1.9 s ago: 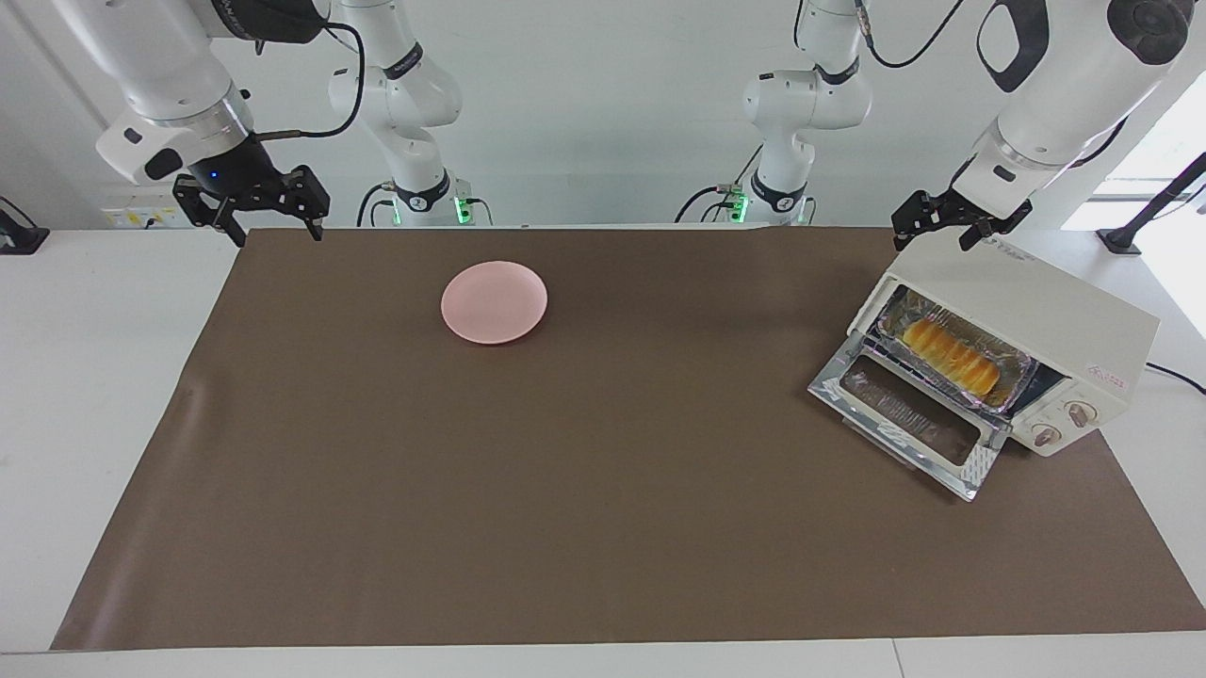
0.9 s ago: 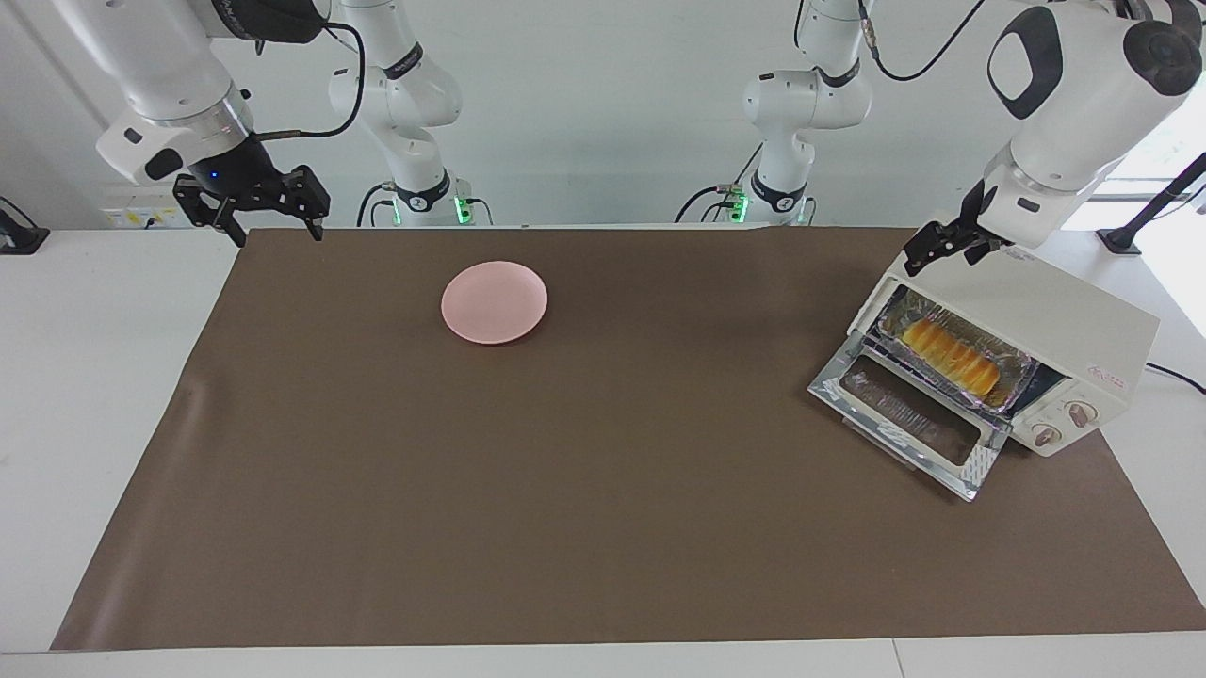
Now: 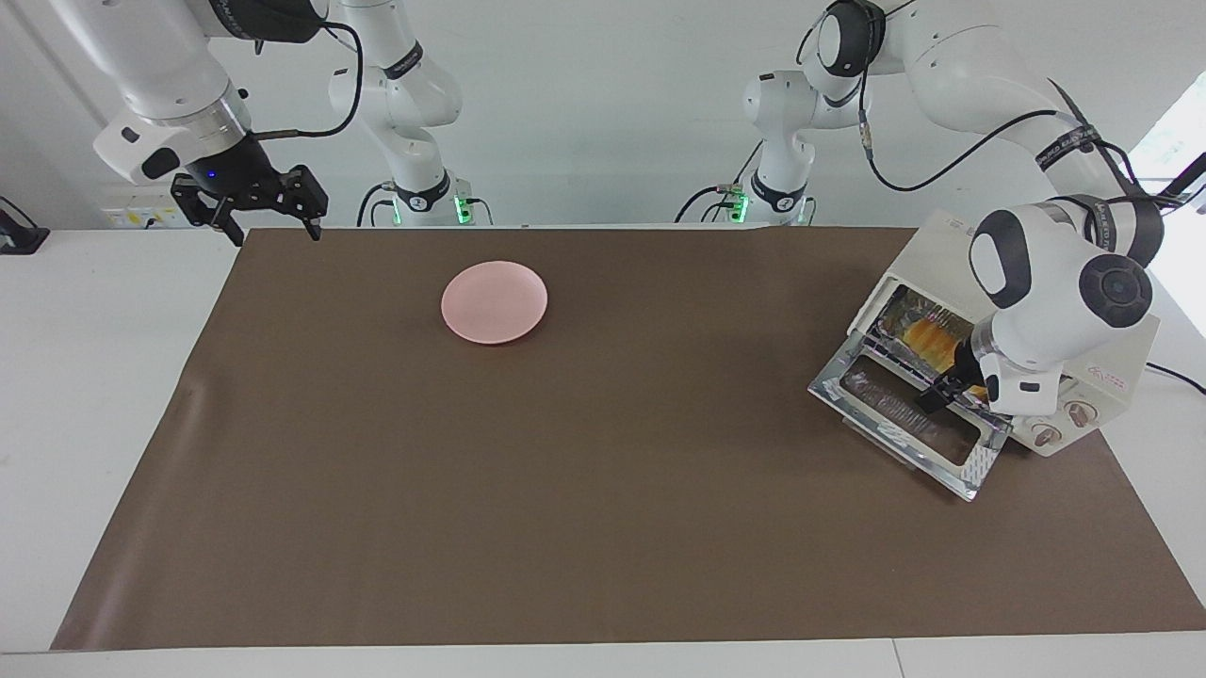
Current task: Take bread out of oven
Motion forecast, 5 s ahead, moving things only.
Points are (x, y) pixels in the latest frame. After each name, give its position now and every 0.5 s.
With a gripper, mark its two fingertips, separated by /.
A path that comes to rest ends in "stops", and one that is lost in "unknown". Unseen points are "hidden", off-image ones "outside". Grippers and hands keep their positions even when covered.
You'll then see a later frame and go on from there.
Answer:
foil tray: (950, 352) (950, 352) (946, 359) (932, 381) (815, 407) (689, 403) (642, 396) (633, 403) stops
ridged yellow bread: (952, 356) (952, 356) (948, 364) (930, 388) (806, 416) (680, 414) (634, 405) stops
robot's left gripper: (924, 405)/(962, 370) (911, 405)/(946, 372) (920, 387)/(928, 380) (913, 401)/(914, 401) (772, 419)/(773, 419) (645, 409)/(646, 409) (599, 403)/(600, 403) (595, 417)/(633, 413) (724, 397)/(780, 377) (905, 329)/(960, 309) (907, 261)/(960, 251)
robot's right gripper: (243, 240)/(314, 235) (243, 240)/(314, 235) (243, 240)/(314, 235) (243, 240)/(314, 235) (243, 240)/(314, 235) (243, 240)/(314, 235) (243, 240)/(314, 235) (243, 242)/(314, 237) (299, 271)/(368, 267) (440, 338)/(502, 334) (546, 390)/(603, 390)

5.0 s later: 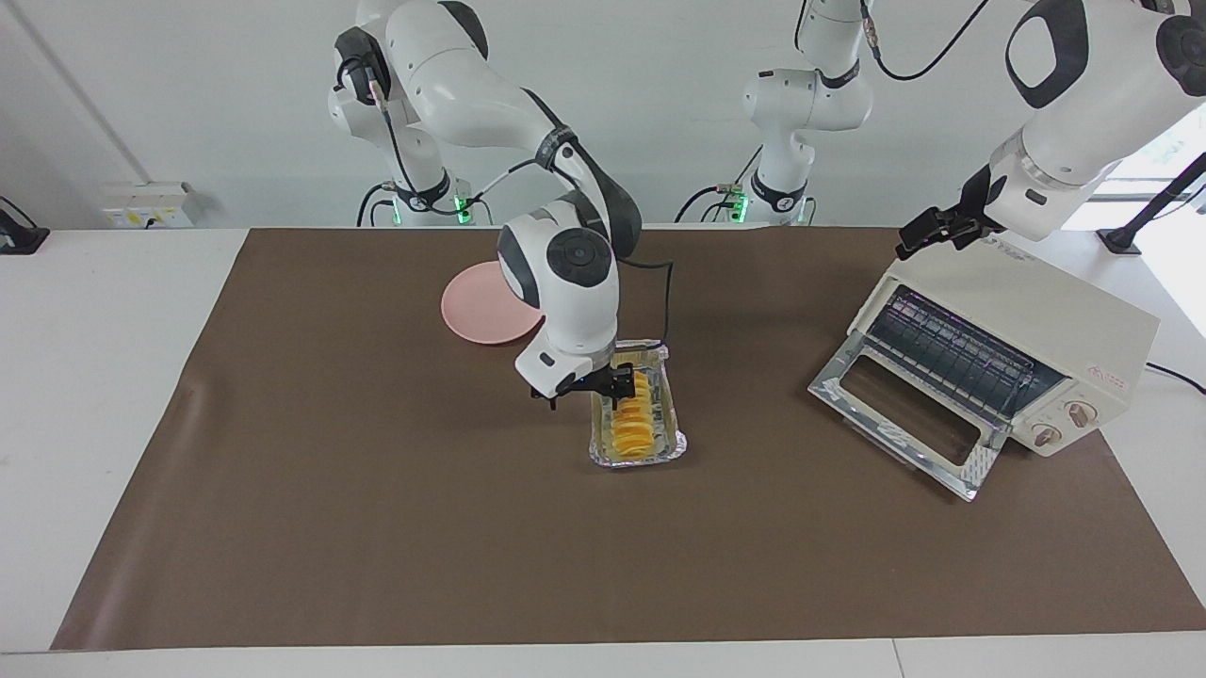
foil tray: (633, 403) (633, 403) (633, 403) (633, 403) (632, 403) (589, 404) (504, 407) (462, 420) (464, 427) stops
ridged yellow bread: (631, 412) (631, 412) (631, 412) (631, 412) (630, 414) (586, 414) (504, 418) (462, 429) (466, 436) stops
robot's right gripper: (548, 393)/(604, 393) (566, 425)/(619, 425) (558, 427)/(611, 428) (578, 430)/(607, 430) (590, 432)/(591, 432) (547, 426)/(548, 426) (462, 431)/(463, 431) (412, 448)/(413, 447) (418, 455)/(419, 455) (407, 452)/(432, 454) (407, 432)/(464, 436)

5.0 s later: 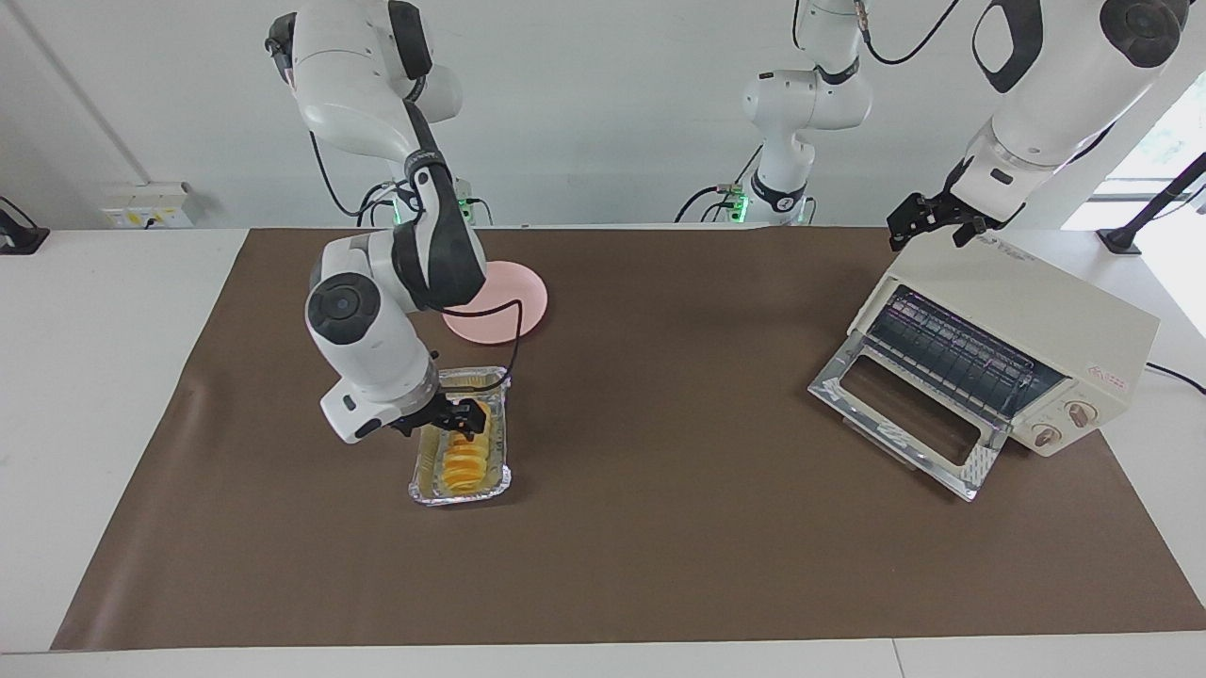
ridged yellow bread: (467, 444) (467, 445) (467, 446) (466, 445) (459, 429) (452, 377) (478, 305) (479, 307) (493, 308) stops
robot's right gripper: (409, 431)/(466, 436) (436, 437)/(491, 440) (440, 441)/(492, 444) (455, 444)/(478, 445) (456, 434)/(462, 435) (449, 368)/(456, 368) (478, 296)/(484, 296) (480, 301)/(485, 301) (494, 302)/(499, 302) (483, 305)/(510, 305) (475, 297)/(524, 298)

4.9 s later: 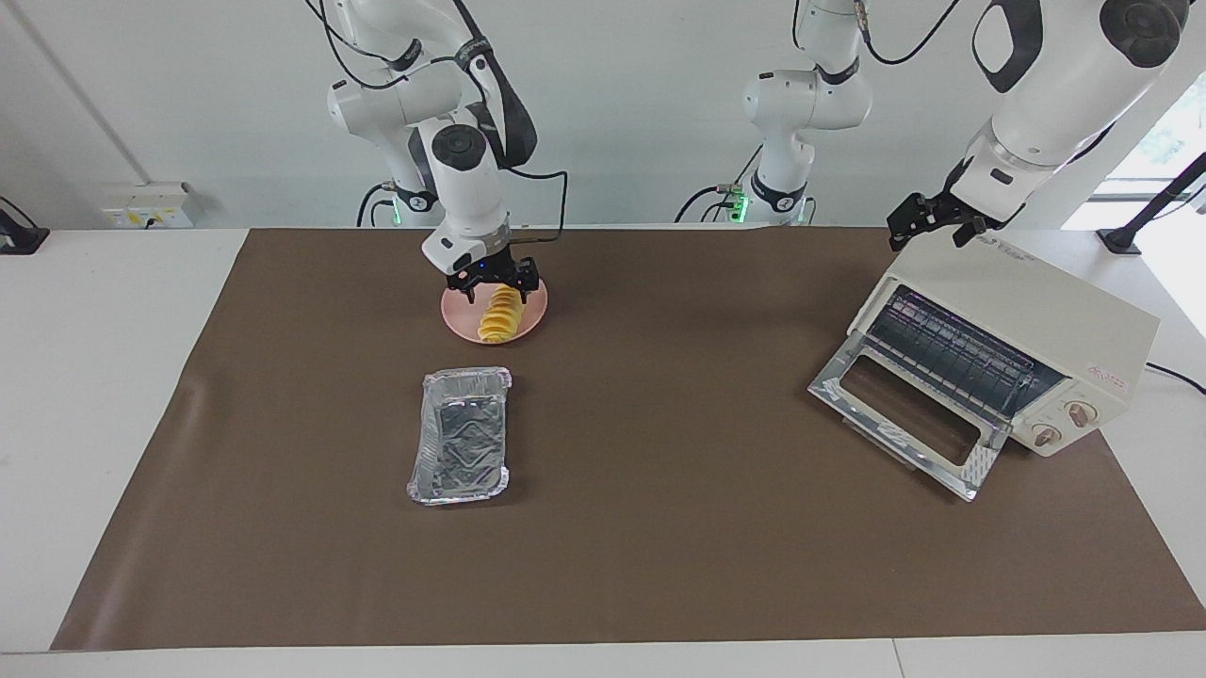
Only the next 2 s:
robot's right gripper: (474, 301)/(522, 301) (440, 299)/(495, 301) (318, 279)/(383, 275) (249, 218)/(320, 213) (246, 232)/(317, 228)

